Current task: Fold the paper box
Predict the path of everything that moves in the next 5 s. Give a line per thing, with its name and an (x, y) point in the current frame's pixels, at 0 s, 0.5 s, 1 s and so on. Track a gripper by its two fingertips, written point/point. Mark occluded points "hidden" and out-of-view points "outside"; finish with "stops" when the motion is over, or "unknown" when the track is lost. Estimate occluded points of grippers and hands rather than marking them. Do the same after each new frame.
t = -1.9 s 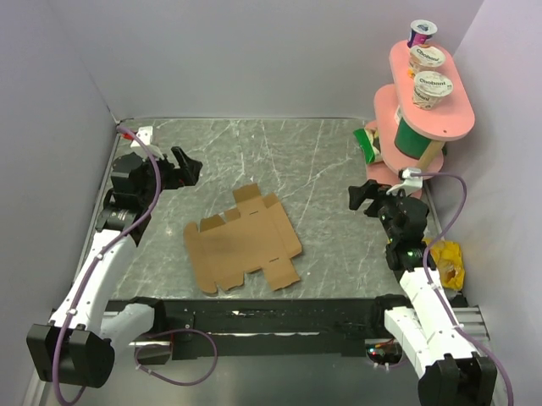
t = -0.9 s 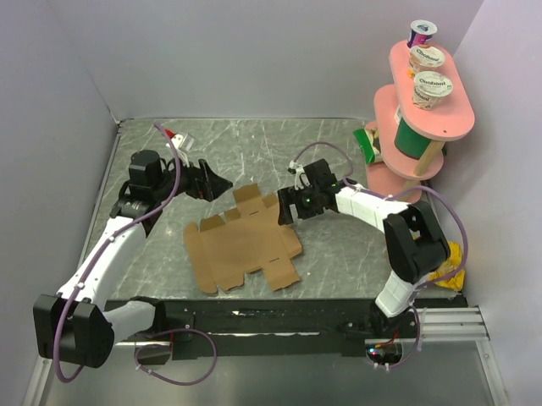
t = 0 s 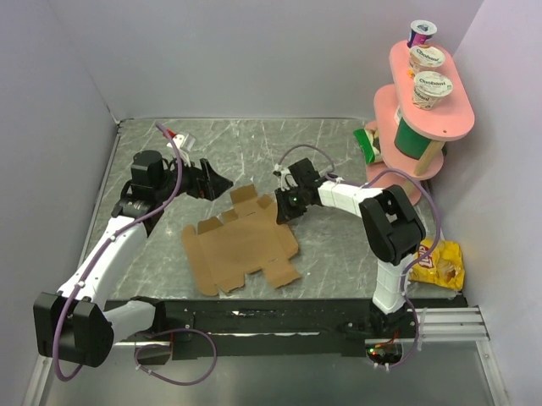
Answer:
brown cardboard box blank: (240, 241) (257, 229) (265, 223) (262, 221) (258, 219) (255, 220) (250, 221) (247, 222) stops
robot's left gripper: (212, 176)/(232, 182) (203, 178)/(224, 179) (205, 221)/(224, 215) (200, 243)/(219, 232) (203, 228)/(223, 222) (201, 210)/(221, 204) (204, 213)/(212, 207) (209, 199)/(214, 195) (218, 205)/(222, 199) (223, 214)/(226, 206) (222, 198)/(226, 194)
robot's right gripper: (278, 222)/(279, 222) (287, 201)/(287, 201) (285, 187)/(285, 187) (280, 186)/(280, 186) (271, 182)/(271, 182) (268, 187)/(268, 187) (274, 182)/(274, 182) (271, 188)/(271, 188) stops

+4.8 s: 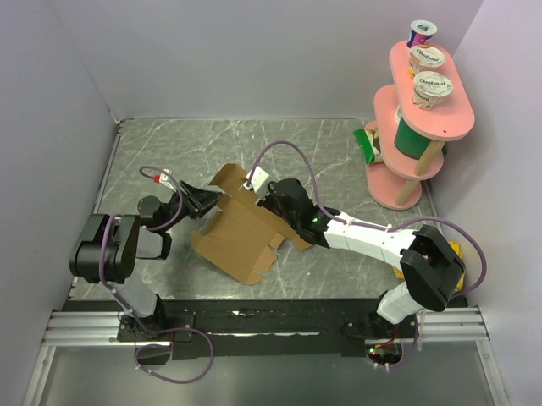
brown cardboard box blank: (246, 226) (246, 226) (246, 227) (248, 228) (250, 229) (252, 230) (252, 231) (254, 232) (249, 239) (245, 245) (251, 254)
robot's left gripper: (219, 199)/(222, 194) (226, 204)/(230, 200) (213, 194)/(218, 190) (221, 201)/(226, 199) (230, 206)/(234, 205) (235, 209)/(236, 209) (234, 210)/(234, 210) (233, 213)/(233, 213) (231, 217)/(231, 217) (230, 218)/(230, 218) (226, 225)/(233, 223)
robot's right gripper: (270, 190)/(270, 190) (270, 191)/(270, 191) (270, 191)/(270, 191) (270, 192)/(270, 192) (270, 193)/(270, 193) (271, 193)/(271, 193) (271, 194)/(271, 194) (270, 196)/(271, 195) (267, 203)/(267, 203) (260, 213)/(260, 213) (250, 223)/(250, 223)

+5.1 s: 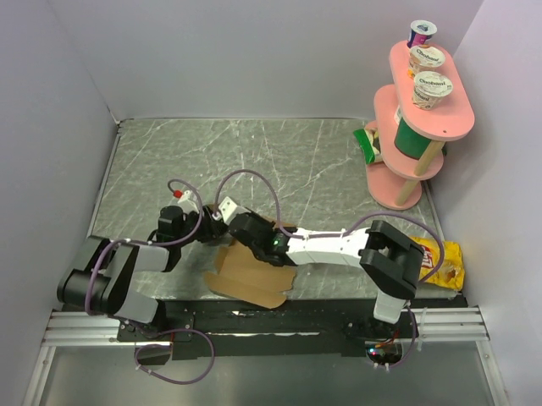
brown cardboard box blank: (254, 257) (256, 254) (256, 251) (259, 253) (264, 257) (266, 257) (272, 255) (272, 252) (272, 251) (271, 249) (272, 246)
robot's left gripper: (224, 227)/(233, 225) (203, 220)/(219, 218) (202, 203)/(215, 202) (224, 197)/(228, 197) (228, 215)/(228, 215) (230, 214)/(230, 214) (232, 215)/(232, 215) (231, 215)/(231, 215) (228, 218)/(228, 218) stops
robot's right gripper: (257, 220)/(257, 220) (267, 213)/(267, 213) (269, 210)/(269, 210) (267, 209)/(267, 209) (265, 220)/(275, 206) (273, 221)/(298, 214) (274, 209)/(289, 222) (279, 200)/(285, 220) (272, 188)/(275, 205) (267, 196)/(272, 214) (265, 206)/(265, 208)

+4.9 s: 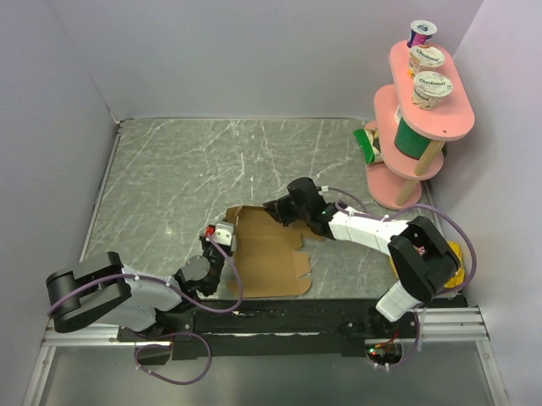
brown cardboard box blank: (270, 248) (282, 232) (290, 224) (293, 223) (296, 222) (298, 221) stops
robot's left gripper: (226, 219)/(226, 219) (212, 208)/(235, 213) (219, 219)/(238, 225) (218, 225)/(234, 228) (219, 219)/(231, 219) (246, 218)/(256, 222) (259, 219)/(267, 224) (267, 213)/(274, 218) (269, 212)/(278, 214) (271, 209)/(279, 210) (270, 205)/(274, 205)
robot's right gripper: (265, 205)/(266, 209) (269, 201)/(269, 201) (277, 194)/(277, 194) (285, 195)/(285, 195) (286, 195)/(286, 195) (286, 195)/(286, 195) (289, 193)/(289, 193) (291, 193)/(291, 193) stops

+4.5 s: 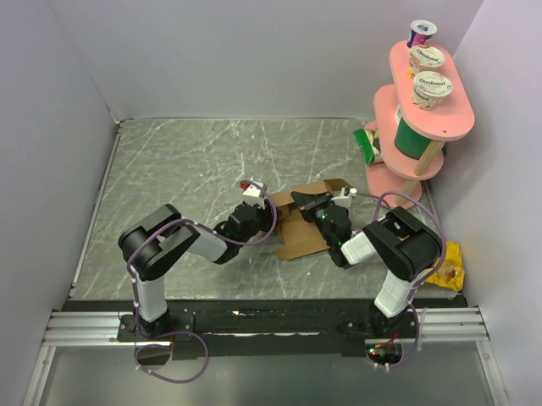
brown cardboard box blank: (305, 218) (301, 220) (298, 223) (288, 231) (279, 246) (271, 261) (267, 269) (264, 276) (261, 283) (260, 275) (257, 260)
robot's left gripper: (270, 209)/(280, 211) (271, 205)/(275, 205) (264, 206)/(267, 206) (258, 205)/(261, 206) (260, 210)/(262, 211) (247, 231)/(249, 233) (248, 235)/(250, 236) (246, 234)/(254, 240) (239, 235)/(248, 240) (236, 238)/(249, 244) (220, 228)/(237, 229)
robot's right gripper: (292, 193)/(292, 193) (294, 194)/(294, 194) (288, 198)/(292, 205) (304, 199)/(316, 206) (302, 201)/(325, 191) (278, 245)/(295, 222) (275, 235)/(283, 224) (281, 238)/(282, 236) (283, 242)/(284, 241) (285, 239)/(285, 239) (281, 225)/(281, 225)

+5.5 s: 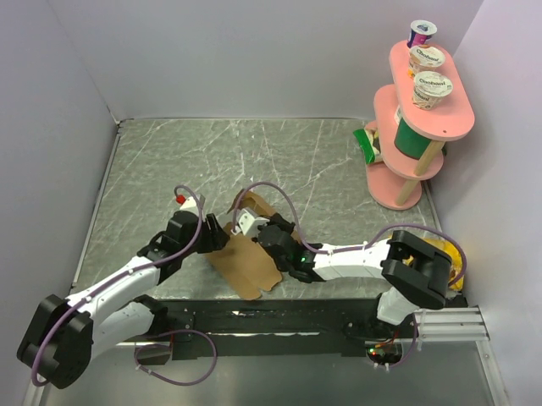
brown cardboard box blank: (254, 245) (255, 243) (256, 243) (258, 242) (264, 242) (268, 244) (269, 244) (271, 244) (273, 247) (271, 248) (268, 248)
robot's left gripper: (215, 237)/(228, 236) (211, 218)/(225, 216) (217, 203)/(231, 204) (227, 202)/(234, 203) (236, 210)/(236, 210) (232, 213)/(232, 213) (228, 213)/(228, 213) (230, 217)/(230, 217) (230, 221)/(230, 221) (224, 223)/(224, 223) (219, 225)/(219, 225)
robot's right gripper: (275, 214)/(275, 214) (273, 209)/(273, 209) (270, 210)/(270, 210) (269, 210)/(269, 210) (271, 214)/(283, 199) (280, 214)/(300, 203) (261, 200)/(280, 195) (266, 207)/(286, 203) (266, 212)/(288, 207) (272, 199)/(293, 205) (260, 212)/(274, 225)

